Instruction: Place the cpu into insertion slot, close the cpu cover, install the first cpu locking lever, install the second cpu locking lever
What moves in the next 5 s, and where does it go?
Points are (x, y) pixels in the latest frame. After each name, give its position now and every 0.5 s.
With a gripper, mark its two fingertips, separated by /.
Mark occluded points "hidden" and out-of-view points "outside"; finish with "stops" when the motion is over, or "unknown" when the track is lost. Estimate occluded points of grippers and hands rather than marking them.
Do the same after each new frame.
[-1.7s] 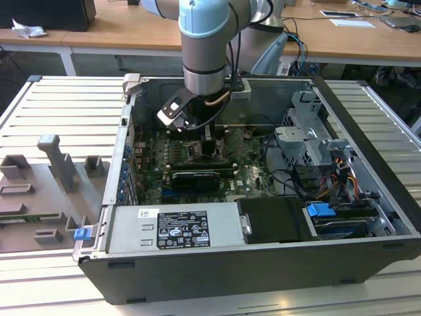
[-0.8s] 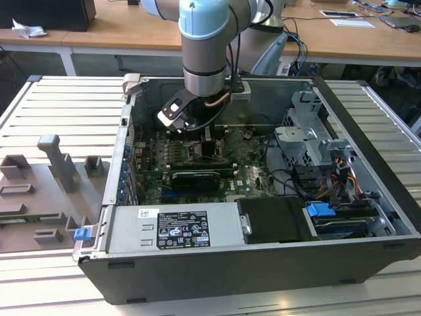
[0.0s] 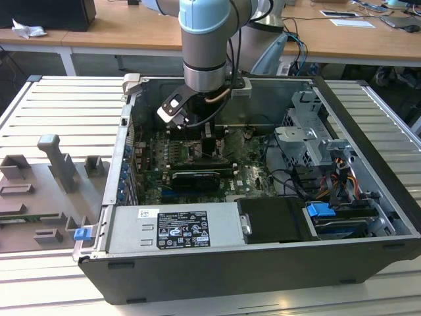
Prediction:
gripper: (208, 157)/(206, 142) (208, 151)/(207, 146) (207, 148)/(207, 148) (207, 147)/(207, 146) (207, 145)/(207, 145) (207, 145)/(207, 145) (207, 144)/(207, 144) (208, 143)/(207, 143) (208, 142)/(208, 141) stops

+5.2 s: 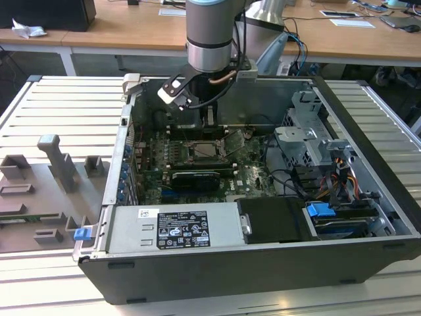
gripper: (208, 139)/(208, 139) (208, 137)/(208, 137) (208, 136)/(208, 136) (208, 135)/(208, 134) (208, 133)/(208, 133) (208, 132)/(208, 132) (209, 132)/(209, 131) (209, 132)/(209, 131) (211, 132)/(211, 131) (216, 131)/(216, 131) (218, 132)/(218, 132)

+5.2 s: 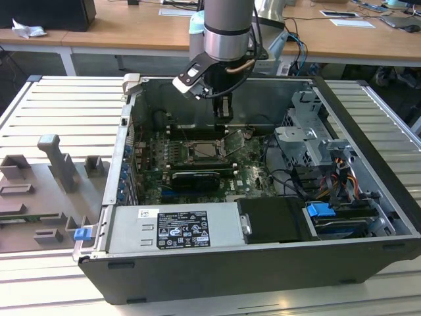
gripper: (220, 132)/(220, 132) (221, 130)/(221, 129) (226, 130)/(226, 129) (229, 130)/(229, 130) (234, 133)/(234, 133) (241, 133)/(241, 133) (244, 133)/(244, 133) (249, 134)/(249, 134) (250, 134)/(250, 134) (252, 134)/(252, 134) (252, 137)/(252, 137)

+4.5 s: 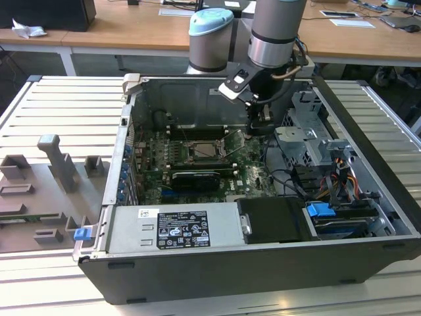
metal CPU socket cover: (233, 143) (232, 142) (231, 142) (230, 141) (229, 140) (227, 139) (224, 139) (220, 138) (206, 150) stops
gripper: (252, 134)/(252, 134) (252, 137)/(252, 137) (251, 138)/(251, 138) (248, 137)/(248, 137) (243, 138)/(243, 137) (240, 138)/(240, 137) (236, 138)/(236, 138) (230, 138)/(230, 138) (224, 138)/(223, 138) (219, 141)/(219, 140) (213, 144)/(213, 143)

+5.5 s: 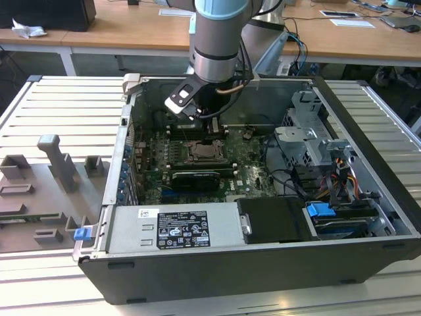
gripper: (208, 145)/(208, 145) (207, 145)/(207, 145) (207, 145)/(206, 145) (207, 144)/(207, 144) (207, 142)/(207, 142) (207, 137)/(207, 137) stops

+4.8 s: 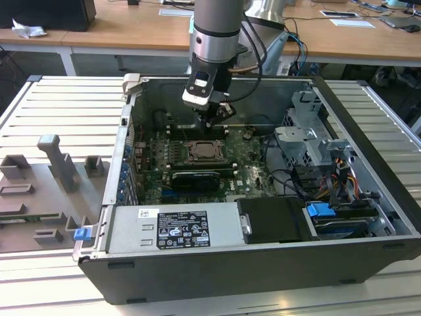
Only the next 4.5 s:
gripper: (206, 134)/(206, 134) (206, 134)/(206, 134) (206, 134)/(206, 134) (206, 135)/(206, 135) (207, 135)/(206, 135) (210, 135)/(210, 135) (211, 134)/(210, 134) (210, 133)/(210, 133) (207, 133)/(207, 133) (192, 134)/(192, 134)

